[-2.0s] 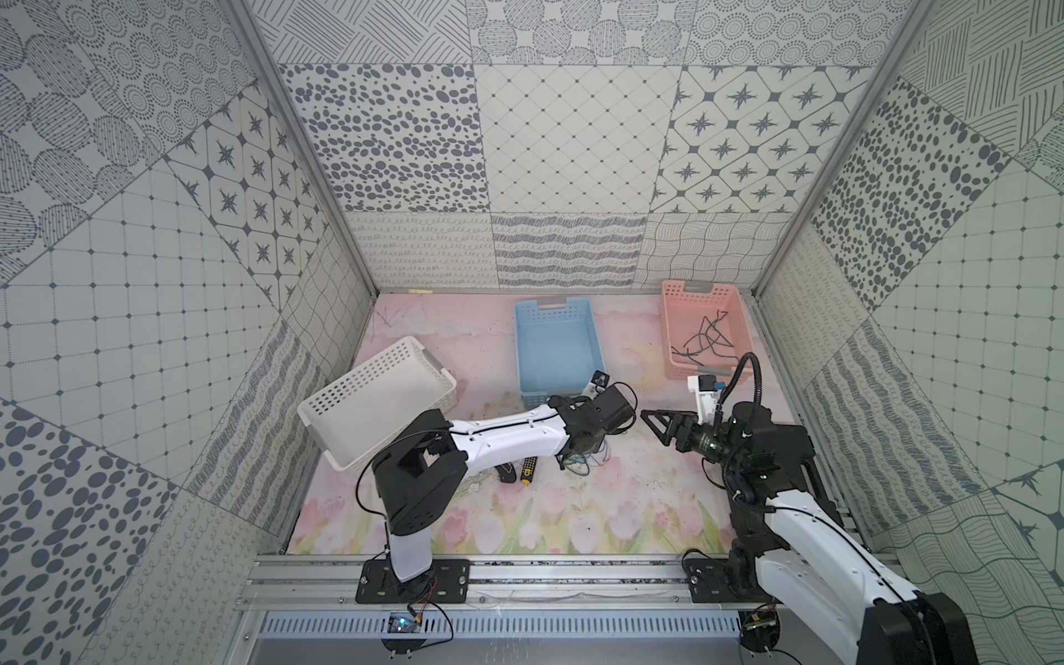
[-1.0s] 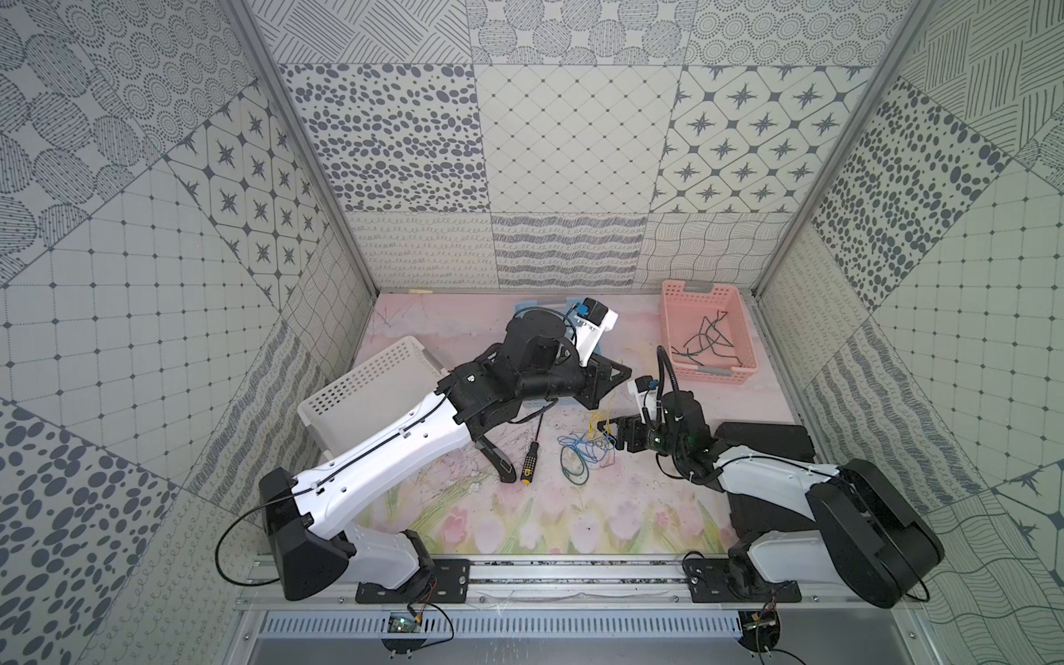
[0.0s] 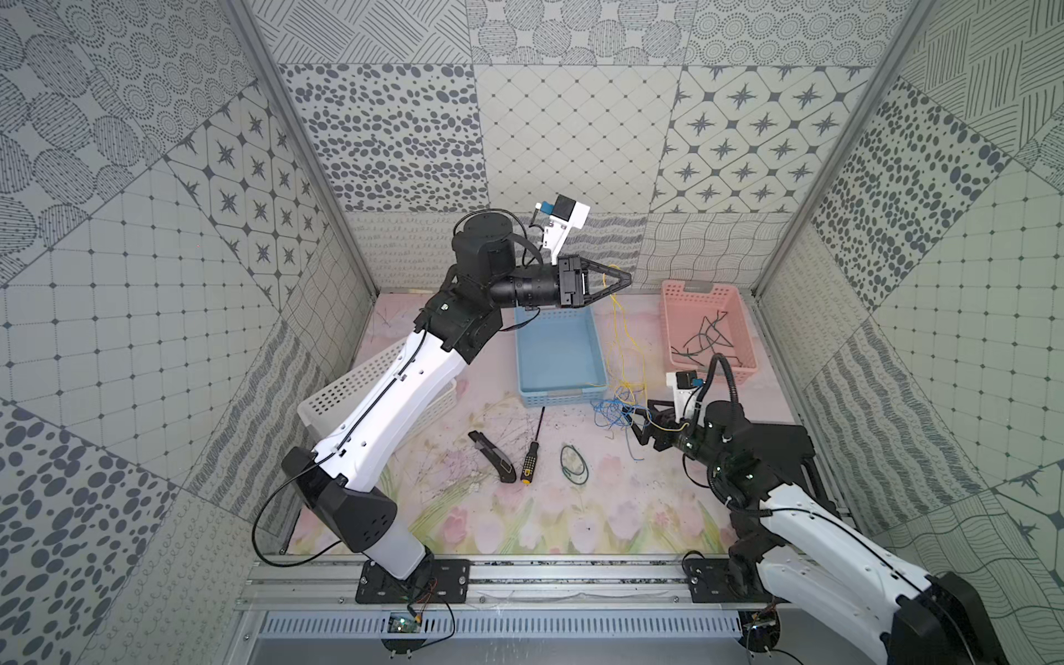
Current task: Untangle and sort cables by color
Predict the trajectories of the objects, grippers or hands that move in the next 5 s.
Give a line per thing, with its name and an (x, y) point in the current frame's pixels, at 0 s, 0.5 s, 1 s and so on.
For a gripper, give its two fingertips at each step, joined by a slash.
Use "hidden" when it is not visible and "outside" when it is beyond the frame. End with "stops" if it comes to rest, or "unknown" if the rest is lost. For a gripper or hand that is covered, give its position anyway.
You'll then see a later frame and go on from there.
long yellow cable: (622, 349) (599, 354) (609, 346) (624, 347) (614, 353) (609, 347) (603, 340) (592, 337) (581, 334) (570, 333) (557, 330)
yellow cable: (627, 394) (596, 386) (603, 378) (619, 400) (607, 416) (603, 412) (610, 416) (615, 427) (619, 436) stops
short yellow cable: (627, 399) (596, 392) (603, 384) (618, 409) (605, 426) (600, 423) (607, 426) (614, 436) (619, 444) stops
blue cable: (614, 411) (588, 398) (598, 392) (609, 417) (591, 435) (588, 431) (596, 427) stops
short green cable: (633, 437) (603, 424) (607, 413) (623, 432) (614, 444) (613, 441) (622, 443) (628, 447) stops
robot's left gripper: (630, 280)/(630, 280) (631, 301)/(632, 301) (635, 291)/(635, 291) (632, 283)/(632, 283) (630, 286)/(630, 286) (628, 284)/(628, 284) (589, 219)/(589, 219) (568, 206)/(568, 206) (579, 277)/(579, 277) (552, 304)/(553, 304) (550, 279)/(551, 279)
robot's right gripper: (624, 410)/(647, 404) (601, 422)/(616, 413) (577, 409)/(593, 399) (598, 428)/(614, 420) (608, 440)/(635, 421) (592, 419)/(592, 418) (620, 421)/(621, 420) (615, 422)/(641, 411) (630, 418)/(662, 405) stops

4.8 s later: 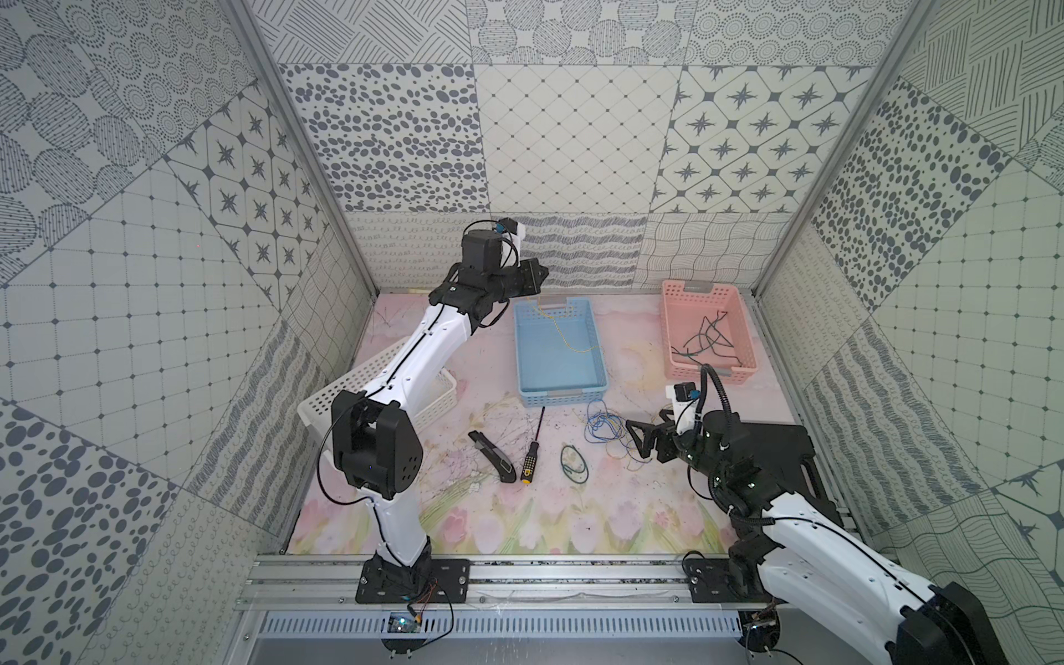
yellow cable: (619, 436) (619, 436) (619, 436) (619, 436) (619, 436) (619, 436) (619, 435) (616, 426) (607, 398) (597, 372) (576, 352)
robot's left gripper: (548, 273)/(548, 273) (543, 309)/(560, 306) (535, 331)/(557, 328) (577, 420)/(592, 421) (616, 422)/(628, 423) (634, 420)/(642, 422) (631, 417)/(632, 417) (621, 369)/(621, 369) (620, 352)/(620, 352) (606, 346)/(606, 346) (576, 314)/(576, 314)
robot's right gripper: (627, 423)/(660, 413) (628, 422)/(659, 412) (620, 421)/(647, 412) (624, 415)/(645, 414) (617, 403)/(627, 404) (617, 403)/(626, 404) (639, 394)/(653, 395) (623, 418)/(638, 415) (589, 434)/(604, 420) (607, 409)/(628, 401) (644, 406)/(671, 401)

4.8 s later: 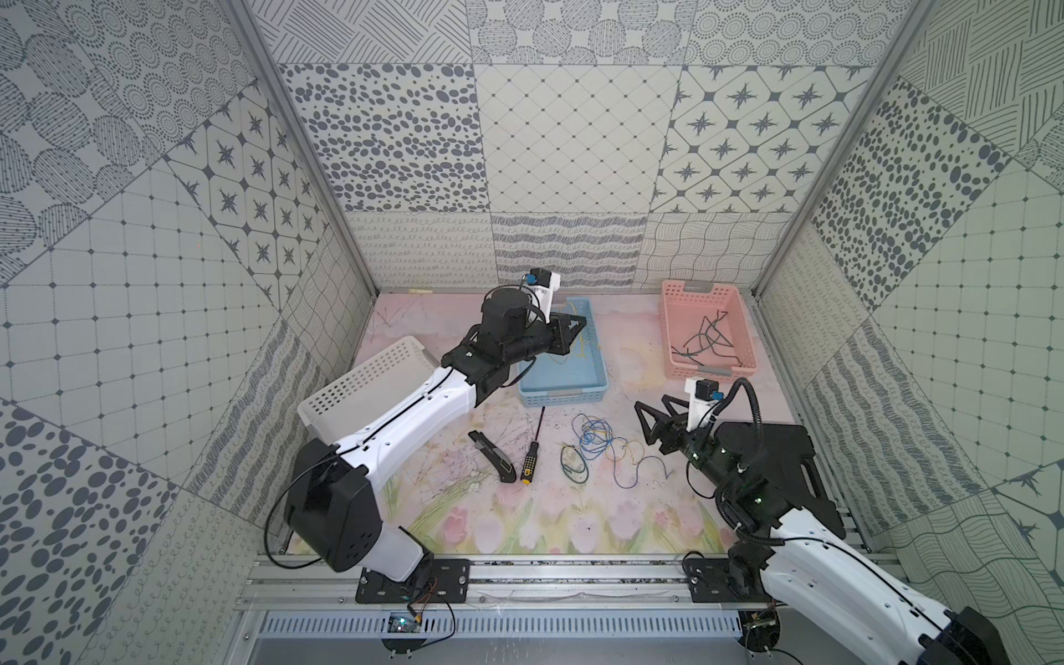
short yellow cable: (615, 449) (615, 449) (615, 449) (615, 449) (615, 449) (615, 449) (618, 408) (609, 400) (607, 404) (612, 395) (646, 358)
blue cable: (593, 436) (593, 436) (593, 436) (593, 436) (593, 436) (593, 436) (603, 416) (601, 418) (600, 424) (593, 426) (578, 427)
short green cable: (640, 470) (640, 470) (640, 470) (640, 470) (640, 470) (640, 470) (602, 466) (577, 459) stops
robot's left gripper: (585, 321)/(585, 321) (569, 323)/(585, 323) (562, 345)/(583, 346) (579, 431)/(594, 435) (572, 457)/(588, 460) (572, 449)/(586, 451) (565, 438)/(579, 441) (567, 427)/(584, 434) (566, 408)/(583, 418) (580, 408)/(580, 408) (553, 444)/(554, 444)
robot's right gripper: (637, 404)/(663, 398) (643, 408)/(670, 403) (639, 411)/(665, 405) (635, 411)/(658, 407) (617, 438)/(635, 433) (620, 444)/(621, 444) (623, 401)/(624, 400) (611, 396)/(612, 395) (609, 399)/(609, 398) (607, 400)/(608, 399) (672, 354)/(673, 353)

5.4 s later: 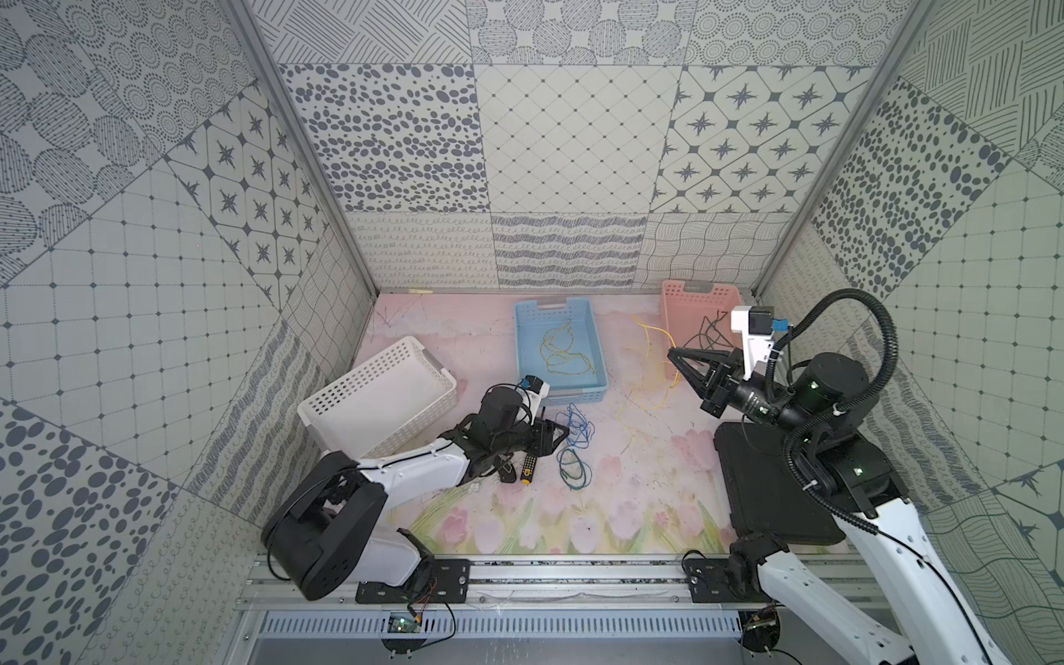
short yellow cable: (663, 346) (641, 358) (628, 366) (621, 375) (609, 391) (575, 356) (569, 352) stops
robot's left gripper: (552, 427)/(568, 432) (569, 418)/(586, 436) (613, 403)/(630, 425) (648, 399)/(648, 399) (599, 394)/(599, 394) (587, 306)/(588, 306) (575, 309)/(575, 309) (540, 328)/(568, 326) (553, 347)/(575, 346) (581, 423)/(602, 430) (583, 413)/(590, 417)
robot's right gripper: (668, 352)/(669, 351) (636, 372)/(636, 371) (636, 369)/(636, 369) (637, 370)/(638, 370) (662, 360)/(669, 361) (653, 387)/(672, 389) (653, 386)/(671, 387) (651, 386)/(669, 388) (625, 400)/(640, 398) (627, 395)/(645, 393) (627, 396)/(646, 393)

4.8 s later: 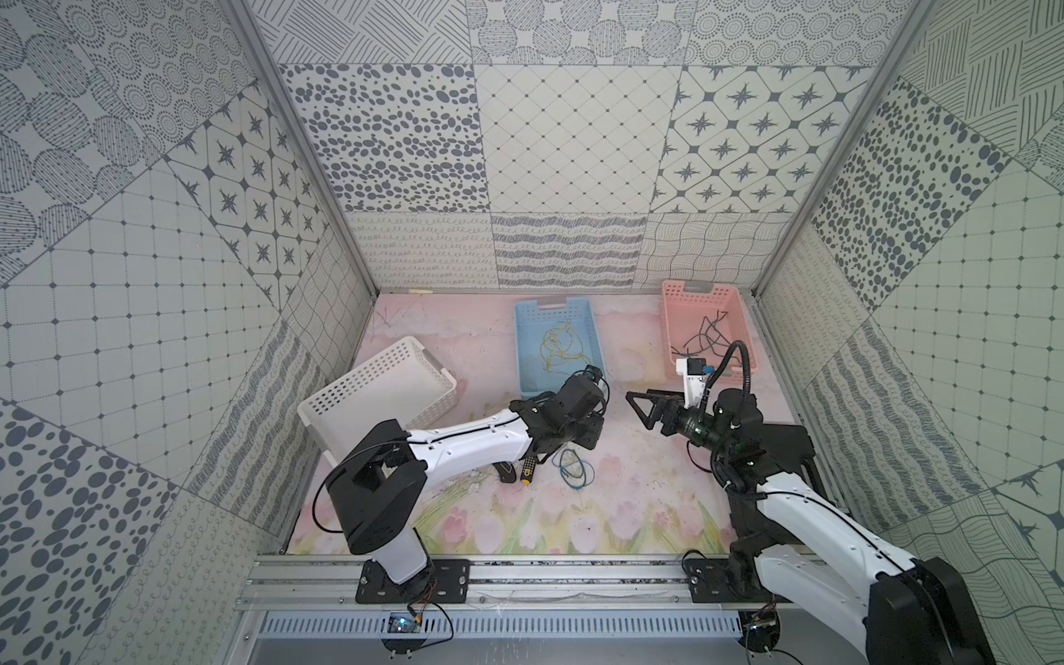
blue cable: hidden hidden (589, 422) (601, 407) (603, 398) (601, 398) (609, 401) (610, 396) (609, 391) (618, 395) (622, 392)
short green cable: (578, 465) (578, 465) (578, 464) (575, 448) (581, 437) (573, 433) (584, 440) (593, 443) (593, 431) (605, 421) (600, 403)
robot's left gripper: (587, 417)/(598, 423) (581, 416)/(581, 416) (585, 397)/(585, 397) (611, 372)/(612, 372) (619, 358)/(619, 358) (612, 359)/(612, 359) (620, 369)/(620, 369) (623, 373)/(623, 373) (563, 328)/(563, 328) (507, 322)/(508, 323) (448, 329)/(448, 329)
robot's right gripper: (627, 396)/(646, 393) (627, 396)/(646, 393) (622, 399)/(638, 393) (603, 414)/(617, 405) (598, 411)/(605, 402) (630, 417)/(639, 395) (624, 426)/(633, 404) (616, 416)/(617, 415) (636, 402)/(637, 401) (689, 394)/(690, 394) (708, 400)/(710, 400)

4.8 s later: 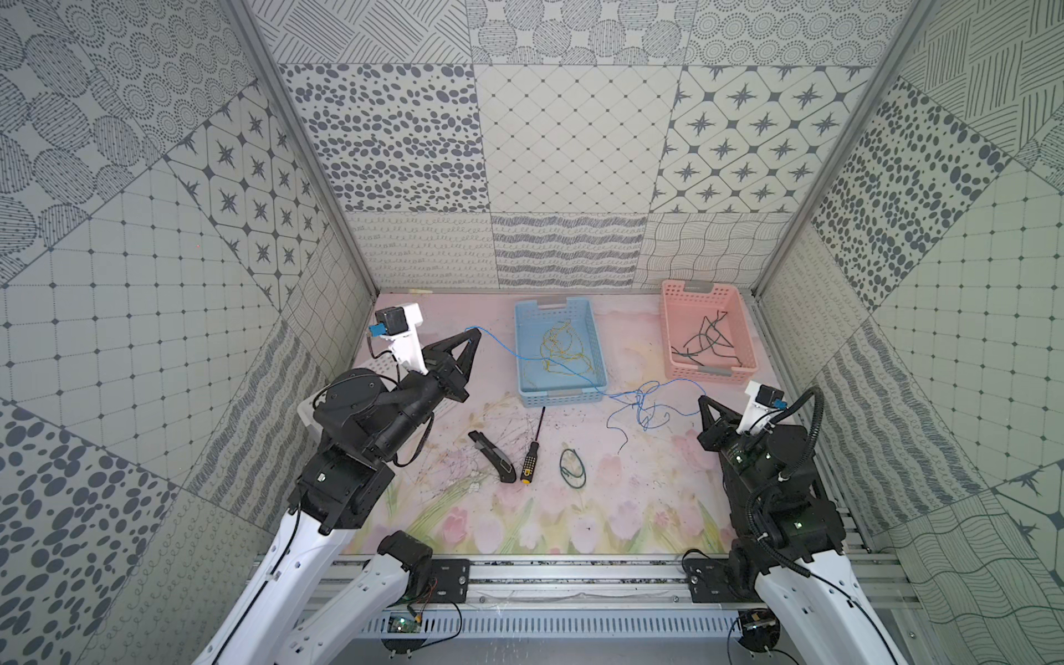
blue cable: (628, 396) (612, 386) (598, 376) (535, 419) (541, 429) (554, 448) (580, 476) (597, 456) (616, 443) (618, 436) (620, 423)
coiled green cable: (572, 469) (572, 469) (572, 469) (569, 472) (569, 472) (568, 473) (566, 478) (567, 476) (578, 475) (583, 475) (593, 475)
short green cable: (617, 426) (574, 369) (560, 357) (560, 357) (560, 357) (560, 357) (560, 357) (560, 357) (560, 357) (560, 357) (575, 364)
robot's left gripper: (477, 330)/(477, 330) (404, 320)/(405, 320) (351, 309)/(351, 309) (488, 285)/(488, 285) (553, 315)/(553, 315) (548, 307)/(548, 307) (533, 319)/(533, 319) (533, 349)/(556, 354) (555, 435)/(579, 449) (597, 448)/(615, 480) (631, 443)/(632, 443)
robot's right gripper: (702, 398)/(703, 398) (721, 403)/(722, 404) (728, 406)/(729, 406) (646, 413)/(656, 410) (556, 428)/(569, 392) (513, 436)/(517, 427) (566, 401)/(566, 400) (605, 363)/(606, 362) (615, 341)/(615, 340) stops

